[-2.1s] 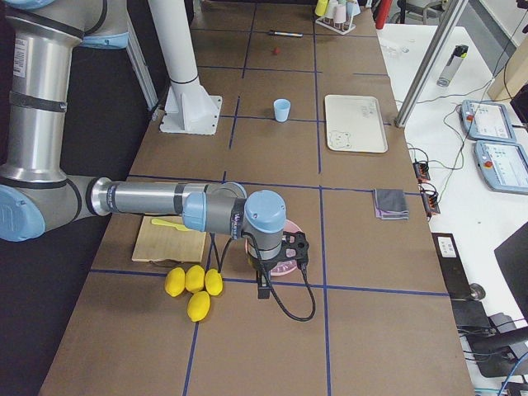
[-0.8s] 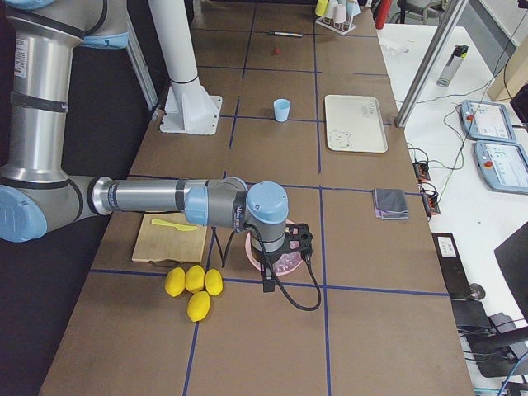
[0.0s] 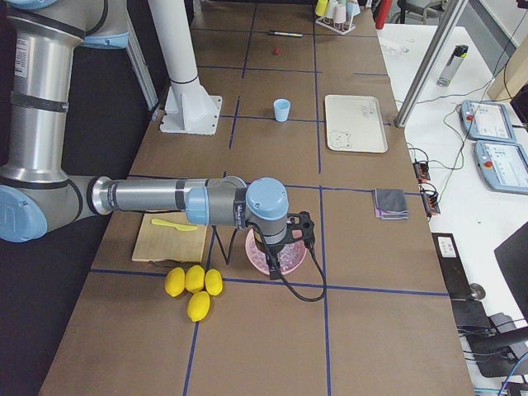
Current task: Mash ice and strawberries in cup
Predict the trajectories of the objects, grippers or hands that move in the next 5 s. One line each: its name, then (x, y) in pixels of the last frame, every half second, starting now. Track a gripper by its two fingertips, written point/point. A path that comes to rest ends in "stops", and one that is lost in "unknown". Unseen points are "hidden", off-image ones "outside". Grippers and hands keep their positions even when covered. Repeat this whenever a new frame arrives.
robot's right gripper: (270, 244)/(275, 273) (271, 242)/(277, 271) (271, 241)/(277, 270) (272, 241)/(277, 270) (271, 241)/(277, 270) (268, 243)/(273, 272) (259, 249)/(263, 278) (259, 247)/(261, 276) (280, 226)/(284, 253) (292, 218)/(297, 242) (295, 226)/(298, 250)

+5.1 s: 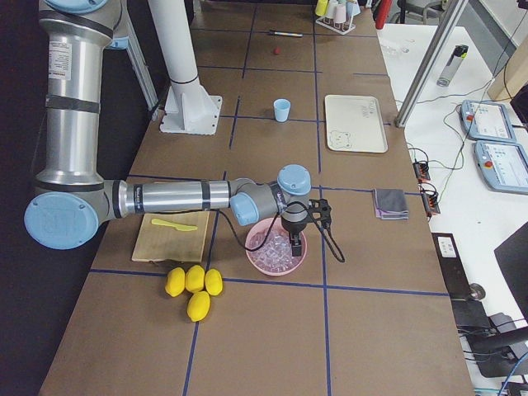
clear ice cube: (284, 261) (284, 261) (284, 261) (284, 260) (285, 256) (287, 252) (293, 222) (301, 183) (310, 144) (302, 126) (293, 109)
robot's right gripper: (293, 229)/(296, 253) (283, 232)/(285, 256) (282, 236)/(284, 258) (282, 238)/(284, 259) (285, 238)/(287, 254) (284, 244)/(285, 250) (293, 236)/(293, 242) (309, 197)/(309, 203) (310, 144)/(310, 149) (298, 106)/(298, 110) (289, 93)/(288, 96)

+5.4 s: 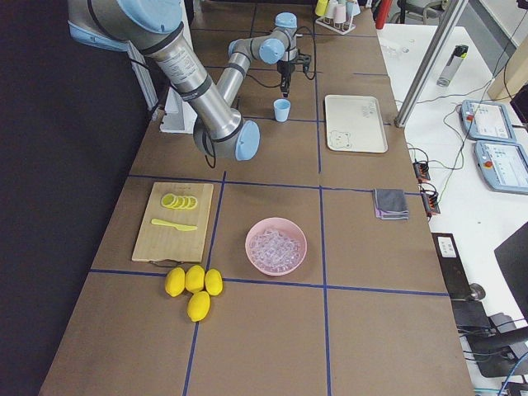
robot's right gripper: (285, 95)/(285, 97) (282, 98)/(282, 100) (282, 97)/(280, 102) (286, 90)/(283, 102) (293, 105)/(292, 120) (289, 151)/(296, 169) (274, 193)/(288, 212) (271, 213)/(287, 232) (268, 221)/(283, 240) (265, 226)/(281, 245) (267, 233)/(282, 251)

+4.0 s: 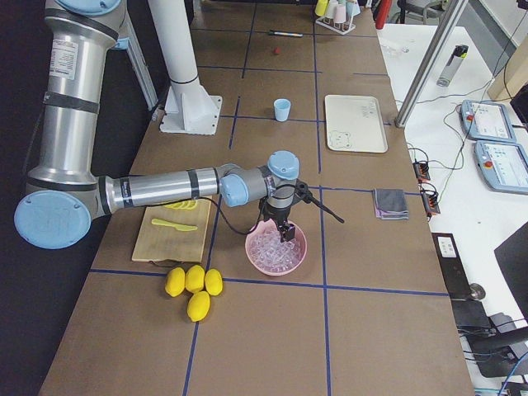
clear ice cube: (284, 249) (284, 249) (284, 249) (284, 248) (283, 245) (288, 223) (298, 186) (295, 152) (291, 118) (286, 99) (282, 102)
robot's right gripper: (267, 221)/(283, 240) (265, 227)/(281, 245) (267, 233)/(282, 251) (268, 236)/(281, 250) (273, 239)/(277, 243) (277, 219)/(281, 224) (296, 176)/(297, 181) (299, 130)/(299, 134) (292, 104)/(292, 107) (286, 96)/(286, 99) (282, 99)/(281, 102)

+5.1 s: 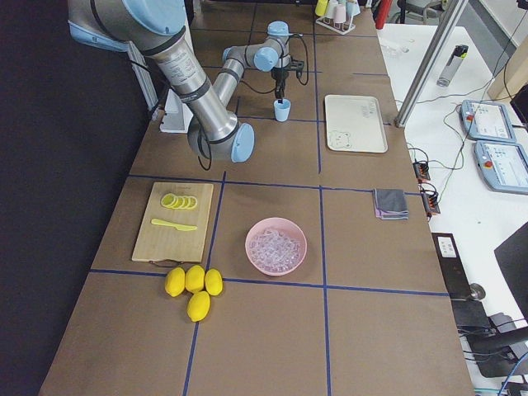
robot's right gripper: (281, 99)/(281, 102) (282, 92)/(279, 104) (294, 96)/(292, 109) (314, 123)/(317, 138) (311, 177)/(321, 198) (286, 220)/(299, 244) (279, 223)/(290, 245) (269, 231)/(280, 252) (266, 238)/(276, 258) (265, 243)/(274, 261) (266, 248)/(272, 258)

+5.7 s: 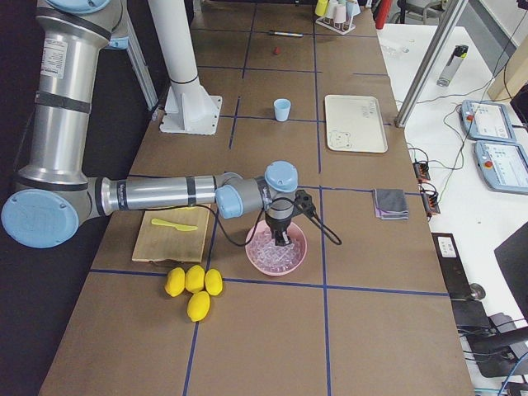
clear ice cube: (282, 245) (283, 201) (284, 157) (285, 114) (283, 107) (280, 101) hidden hidden hidden hidden hidden
robot's right gripper: (277, 236)/(279, 241) (292, 191)/(293, 197) (292, 145)/(293, 149) (287, 111)/(286, 114) (280, 99)/(279, 102) (280, 99)/(280, 102) (282, 93)/(278, 104) (283, 93)/(280, 104) (299, 102)/(298, 116) (312, 135)/(318, 152) (296, 193)/(308, 216)

